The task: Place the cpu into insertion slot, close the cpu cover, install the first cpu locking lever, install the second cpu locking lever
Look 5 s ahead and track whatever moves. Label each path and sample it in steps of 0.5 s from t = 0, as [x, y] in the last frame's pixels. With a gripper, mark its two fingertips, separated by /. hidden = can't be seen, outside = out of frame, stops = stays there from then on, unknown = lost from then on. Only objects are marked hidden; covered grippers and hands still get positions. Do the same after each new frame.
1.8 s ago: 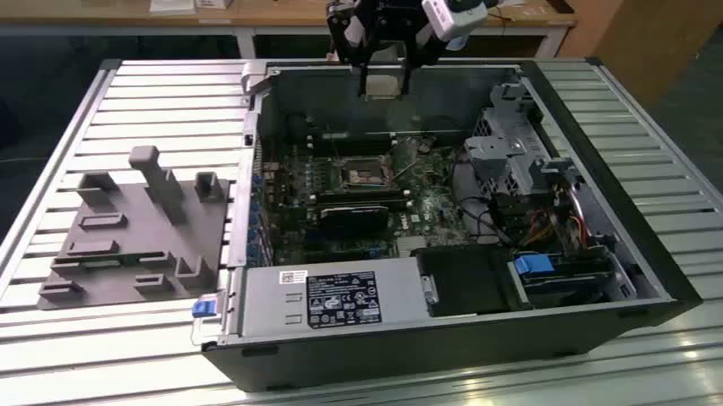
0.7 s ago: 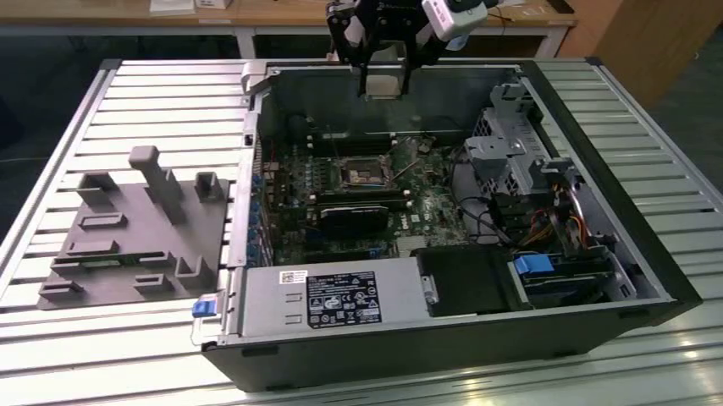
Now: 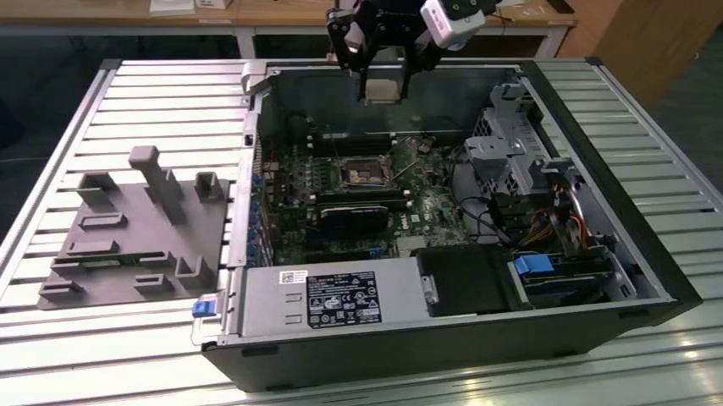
silver CPU chip: [382, 91] [381, 97] [381, 101] [380, 104] [380, 106] [380, 109] [380, 110] [380, 111] stops
gripper: [397, 106]/[364, 106] [397, 111]/[364, 111] [396, 114]/[364, 115] [396, 117]/[364, 117] [395, 119]/[364, 119] [395, 121]/[364, 121] stops

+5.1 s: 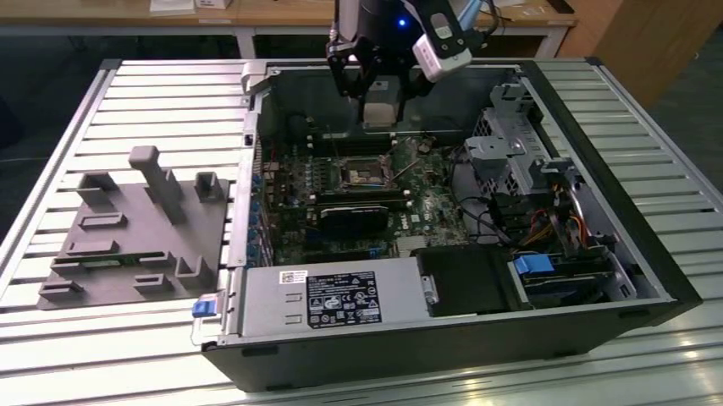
gripper: [394, 126]/[363, 127] [394, 127]/[363, 128] [393, 128]/[363, 129] [393, 130]/[363, 130] [393, 131]/[363, 131] [394, 134]/[363, 132] [395, 135]/[364, 132] [395, 137]/[365, 132] stops

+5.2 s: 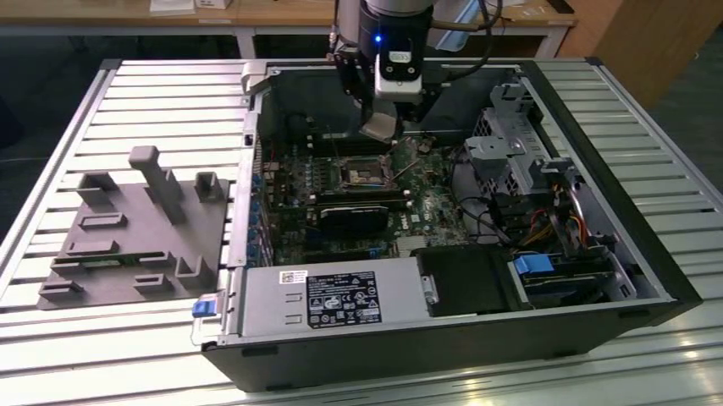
gripper: [396, 143]/[369, 131] [396, 144]/[370, 131] [396, 146]/[372, 131] [396, 147]/[373, 131] [396, 148]/[375, 131] [395, 150]/[376, 132] [395, 152]/[378, 133] [394, 154]/[380, 134] [393, 155]/[381, 135] stops

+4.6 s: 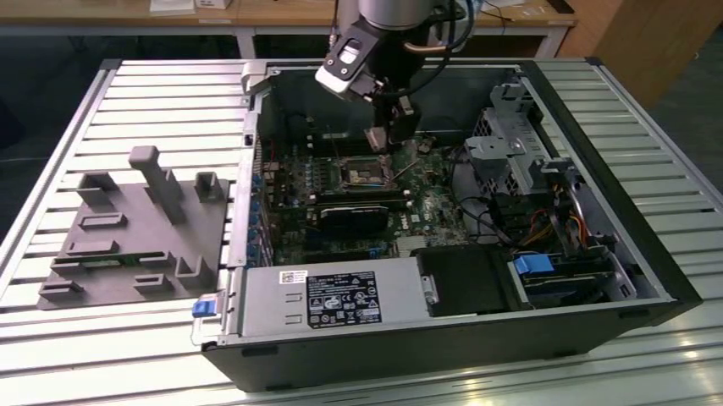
silver CPU chip: [380, 139] [379, 141] [379, 143] [378, 145] [377, 146] [377, 147] [377, 149] [376, 152] [375, 154] [374, 157] [372, 160]
gripper: [392, 158]/[382, 137] [389, 160]/[381, 139] [388, 163]/[382, 141] [387, 164]/[382, 143] [386, 165]/[381, 144] [385, 167]/[381, 145] [384, 169]/[380, 148] [384, 171]/[380, 150] [382, 174]/[379, 153] [379, 176]/[376, 155] [378, 179]/[375, 158]

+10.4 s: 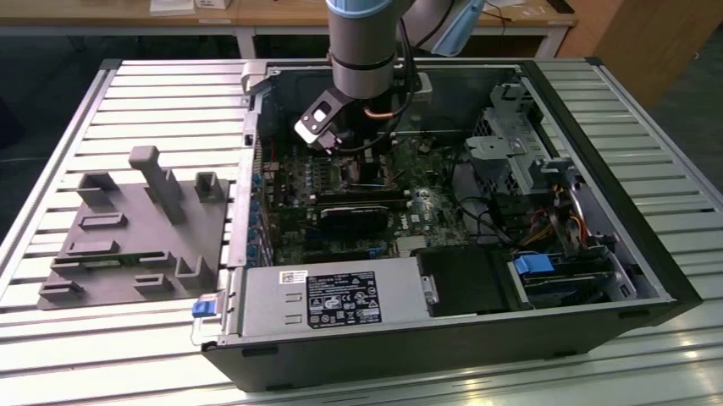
gripper: [367, 188]/[364, 168] [367, 188]/[364, 168] [367, 189]/[364, 166] [367, 188]/[364, 165] [368, 185]/[364, 162] [368, 184]/[364, 161] [367, 183]/[364, 163] [367, 179]/[365, 168] [366, 174]/[366, 172] stops

